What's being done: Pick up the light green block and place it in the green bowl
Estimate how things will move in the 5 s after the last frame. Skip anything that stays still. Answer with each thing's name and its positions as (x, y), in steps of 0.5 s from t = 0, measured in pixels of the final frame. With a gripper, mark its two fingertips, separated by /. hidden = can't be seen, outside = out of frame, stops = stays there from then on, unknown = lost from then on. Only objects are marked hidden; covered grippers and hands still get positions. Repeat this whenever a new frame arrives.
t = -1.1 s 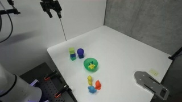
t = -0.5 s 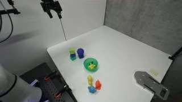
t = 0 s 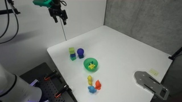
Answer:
light green block: (72, 51) (72, 51) (72, 51) (72, 51) (72, 51) (72, 51) (72, 49) (75, 50) (80, 55) (85, 60) (88, 63)
gripper: (65, 25)/(57, 23) (68, 37)/(61, 34) (70, 46)/(65, 42) (71, 50)/(67, 46) (72, 50)/(68, 47) (73, 51)/(69, 48) (72, 51)/(70, 49) (74, 48)/(72, 46) (83, 53)/(82, 51) (86, 60)/(85, 57) (87, 58)/(85, 53)

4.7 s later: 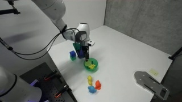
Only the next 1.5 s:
gripper: (87, 61)/(85, 57) (86, 53)/(84, 48) (81, 43)/(77, 38) (80, 35)/(74, 31)

